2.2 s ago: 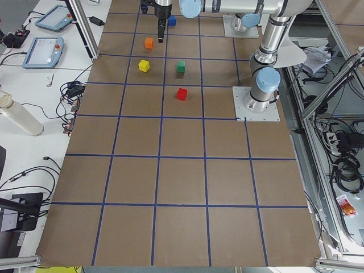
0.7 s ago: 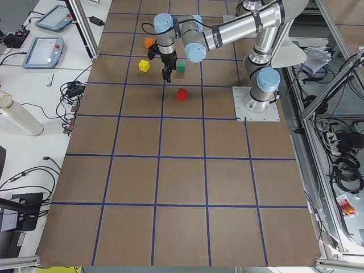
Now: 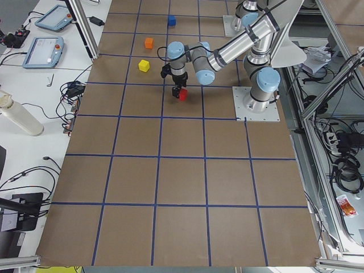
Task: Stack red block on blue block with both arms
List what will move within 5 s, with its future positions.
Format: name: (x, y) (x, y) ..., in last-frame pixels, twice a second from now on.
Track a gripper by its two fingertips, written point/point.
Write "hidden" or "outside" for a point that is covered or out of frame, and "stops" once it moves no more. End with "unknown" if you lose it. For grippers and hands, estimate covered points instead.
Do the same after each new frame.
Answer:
red block: (182, 94) (176, 81) (171, 68) (168, 56) (172, 50) (175, 46) stops
robot's left gripper: (179, 98)/(184, 87) (181, 100)/(185, 91) (173, 87)/(175, 81) (169, 54)/(169, 48) (174, 45)/(173, 40) (177, 49)/(177, 43) (173, 46)/(173, 37) (158, 51)/(158, 40) (158, 56)/(159, 45) (166, 55)/(167, 44) (168, 55)/(169, 43)
robot's right gripper: outside outside outside outside outside outside outside outside (172, 23)/(172, 15) (171, 38)/(172, 30) (172, 48)/(173, 39)

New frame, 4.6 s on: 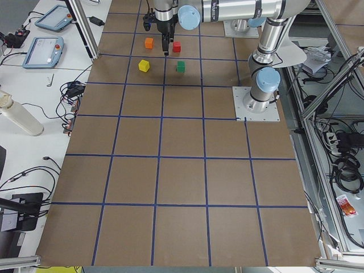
robot's right gripper: (171, 41)/(172, 33) (173, 48)/(173, 40) (176, 50)/(177, 43) (176, 45)/(176, 40) (172, 25)/(172, 20) (171, 9)/(169, 5) (172, 12)/(169, 8) (172, 13)/(170, 9) stops

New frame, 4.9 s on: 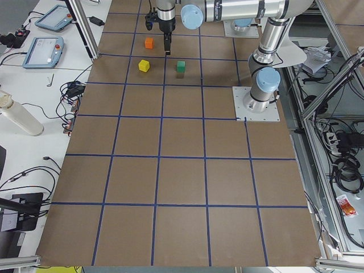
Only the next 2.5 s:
robot's right gripper: (172, 15)/(169, 11) (172, 16)/(170, 11) (171, 12)/(167, 5) (166, 0)/outside outside outside

